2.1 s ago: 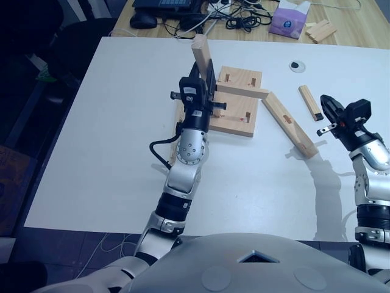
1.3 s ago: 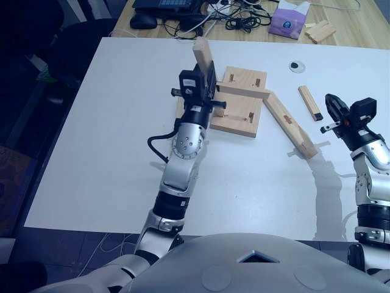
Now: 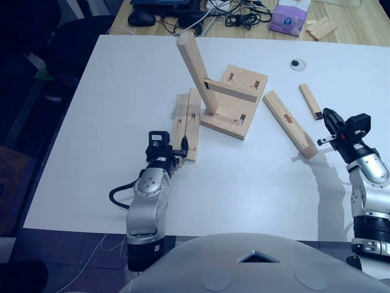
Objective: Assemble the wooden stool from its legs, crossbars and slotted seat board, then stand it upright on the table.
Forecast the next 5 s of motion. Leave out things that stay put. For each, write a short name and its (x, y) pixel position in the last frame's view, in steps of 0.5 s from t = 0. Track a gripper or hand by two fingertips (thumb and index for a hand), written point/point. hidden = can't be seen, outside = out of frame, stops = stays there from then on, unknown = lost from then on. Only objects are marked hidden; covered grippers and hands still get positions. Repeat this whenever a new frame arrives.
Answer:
wooden stool leg marked 4: (179, 128) (176, 128) (175, 127) (176, 127) (166, 111) (139, 54) (179, 25) (224, 9) (264, 14) (279, 13) hidden
left gripper: (167, 136)/(185, 136) (165, 141)/(184, 141) (163, 144)/(183, 145) (164, 141)/(182, 141) (159, 128)/(174, 127) (138, 89)/(157, 84) (168, 47)/(191, 52) (206, 14)/(231, 29) (236, 19)/(257, 42) (247, 22)/(265, 49) (191, 41)/(214, 61)
right gripper: (324, 109)/(327, 108) (322, 115)/(325, 114) (321, 119)/(324, 118) (320, 113)/(323, 112) (320, 107)/(323, 106) (318, 90)/(322, 89) (306, 42)/(317, 37) (290, 6)/(308, 3) (317, 0)/(338, 0) (345, 0)/(363, 0) outside

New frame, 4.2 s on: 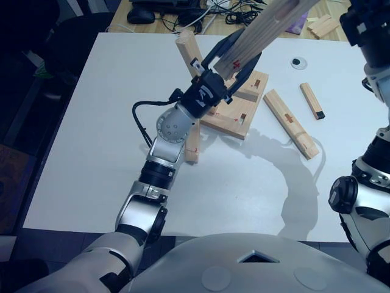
slotted wooden seat board: (235, 101) (235, 101) (235, 101) (237, 101) (243, 100) (246, 100) stops
wooden stool leg: (199, 75) (199, 75) (199, 75) (204, 77) (217, 83) (225, 85) (229, 85) (230, 86) (233, 87) (235, 87) (234, 90)
wooden crossbar with black tip: (231, 90) (231, 90) (231, 90) (237, 91) (251, 92) (259, 91) (262, 91) stops
wooden stool leg marked 4: (277, 16) (280, 11) hidden (338, 14) (352, 39) (338, 73) (323, 88) (314, 88) (310, 86) (306, 83) (300, 81)
left gripper: (243, 28)/(261, 53) (249, 18)/(267, 46) (153, 56)/(178, 70) (167, 77)/(186, 92) (203, 101)/(217, 117) (204, 102)/(219, 118) (202, 99)/(218, 114) (203, 98)/(219, 113) (204, 97)/(220, 112) (206, 95)/(223, 110) (208, 91)/(226, 106)
right gripper: (341, 0)/(363, 0) (347, 0)/(363, 0) outside (383, 5)/(389, 6) (389, 19)/(389, 21) (365, 49)/(372, 52) (343, 63)/(353, 67) (330, 63)/(341, 68) (321, 61)/(333, 66) (313, 58)/(325, 62) (305, 57)/(316, 60)

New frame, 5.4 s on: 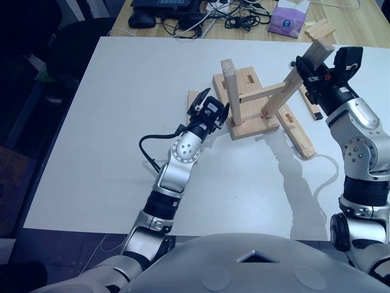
slotted wooden seat board: (246, 103) (244, 103) (245, 102) (246, 101) (246, 101) (247, 100) (247, 98) (247, 97) (255, 108) (259, 116) (260, 117)
wooden stool leg: (233, 93) (230, 93) (233, 91) (235, 90) (235, 90) (236, 89) (238, 87) (240, 85) (288, 95) (326, 97) (323, 93)
wooden crossbar with black tip: (263, 92) (261, 93) (263, 92) (267, 91) (267, 91) (268, 89) (269, 87) (269, 85) (290, 85) (303, 79) (301, 76)
wooden stool leg marked 4: (296, 80) (294, 80) (297, 80) (300, 78) (300, 78) (301, 77) (300, 75) (299, 73) (300, 64) (298, 54) (291, 51)
wooden stool leg: (292, 125) (292, 125) (293, 125) (294, 124) (294, 124) (294, 124) (295, 124) (295, 124) (301, 122) (307, 120) (309, 120)
left gripper: (210, 88)/(229, 103) (209, 89)/(228, 104) (212, 90)/(230, 105) (215, 92)/(232, 107) (216, 92)/(233, 108) (217, 92)/(234, 108) (217, 92)/(234, 108) (218, 92)/(234, 109) (255, 100)/(268, 115) (285, 101)/(295, 117) (231, 83)/(248, 101)
right gripper: (298, 56)/(310, 59) (295, 58)/(306, 61) (291, 69)/(303, 69) (319, 27)/(346, 30) (296, 3)/(330, 4) (278, 27)/(309, 26) (280, 39)/(308, 40) (292, 37)/(317, 42) (284, 101)/(296, 102) (270, 151)/(272, 149) (260, 118)/(262, 116)

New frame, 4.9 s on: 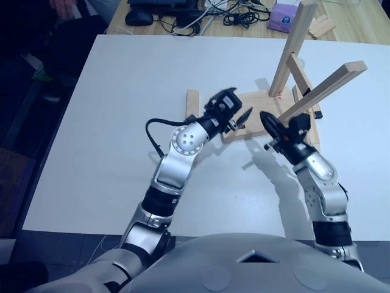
slotted wooden seat board: (259, 115) (264, 124) (270, 133) (271, 134) (259, 124) (247, 114) stops
wooden stool leg: (321, 93) (335, 91) (340, 89) (340, 87) (313, 68) (286, 49) stops
wooden crossbar with black tip: (300, 76) (305, 78) (308, 81) (307, 81) (281, 68) (255, 56) stops
wooden stool leg marked 4: (292, 50) (289, 53) (283, 58) (280, 59) (252, 52) (224, 46) stops
wooden stool leg: (308, 120) (314, 120) (320, 119) (319, 118) (320, 117) (321, 116) (321, 116) (318, 116) (314, 116) (311, 117) (309, 117)
wooden crossbar with black tip: (313, 101) (317, 102) (320, 100) stops
left gripper: (236, 88)/(252, 107) (211, 61)/(232, 76) (211, 88)/(229, 102) (220, 114)/(234, 129) (213, 106)/(228, 121) (203, 89)/(220, 105) (198, 74)/(219, 89) (196, 68)/(219, 83) (197, 69)/(219, 84) (198, 70)/(221, 85) (201, 71)/(223, 85)
right gripper: (260, 113)/(263, 111) (258, 138)/(259, 136) (295, 127)/(296, 125) (300, 147)/(301, 145) (290, 123)/(292, 121) (289, 99)/(291, 96) (322, 125)/(325, 116) (331, 135)/(334, 124) (324, 134)/(327, 123) (321, 121)/(329, 115) (318, 113)/(330, 111)
human hand on the left: (76, 4)/(71, 18) (56, 34)/(54, 42) outside outside outside outside outside outside outside outside outside

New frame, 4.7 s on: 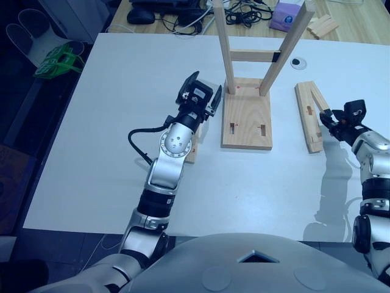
wooden crossbar with black tip: (321, 99) (320, 99) (320, 100) (350, 52) (328, 22) (260, 27) (245, 28) (243, 29) (214, 52) (190, 78) (182, 96)
left gripper: (199, 71)/(221, 85) (203, 71)/(225, 85) (203, 71)/(225, 85) (192, 51)/(217, 63) (198, 26)/(220, 32) (220, 4)/(232, 5) (226, 2)/(236, 0) (228, 5)/(238, 0) (204, 36)/(214, 32) (182, 67)/(190, 64) (176, 88)/(183, 85)
right gripper: (320, 114)/(331, 110) (316, 113)/(329, 111) (317, 111)/(327, 109) (343, 69)/(357, 68) (325, 47)/(340, 42) (266, 58)/(281, 44) (254, 61)/(268, 45) (253, 63)/(267, 47) (262, 102)/(281, 78) (269, 125)/(292, 97) (267, 126)/(292, 96)

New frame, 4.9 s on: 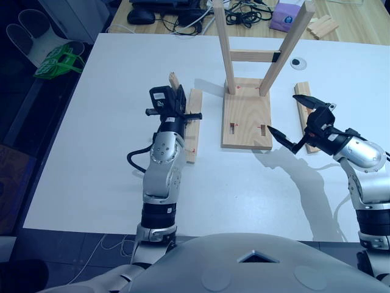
wooden crossbar with black tip: (181, 95) (187, 98) (192, 102) (191, 102) (193, 105) (178, 105) (187, 106) stops
left gripper: (175, 87)/(181, 84) (181, 91)/(188, 88) (187, 94)/(195, 92) (185, 93)/(193, 91) (189, 96)/(197, 94) (169, 94)/(183, 93) (153, 4)/(184, 4) (170, 36)/(194, 38) (170, 44)/(193, 45) (174, 38)/(197, 38) (171, 52)/(192, 50)
right gripper: (267, 126)/(292, 96) (267, 127)/(292, 97) (266, 128)/(291, 98) (266, 126)/(291, 97) (266, 126)/(291, 96) (265, 127)/(290, 96) (262, 128)/(287, 100) (260, 129)/(285, 101) (257, 130)/(282, 102) (256, 131)/(282, 104) (256, 133)/(281, 106)

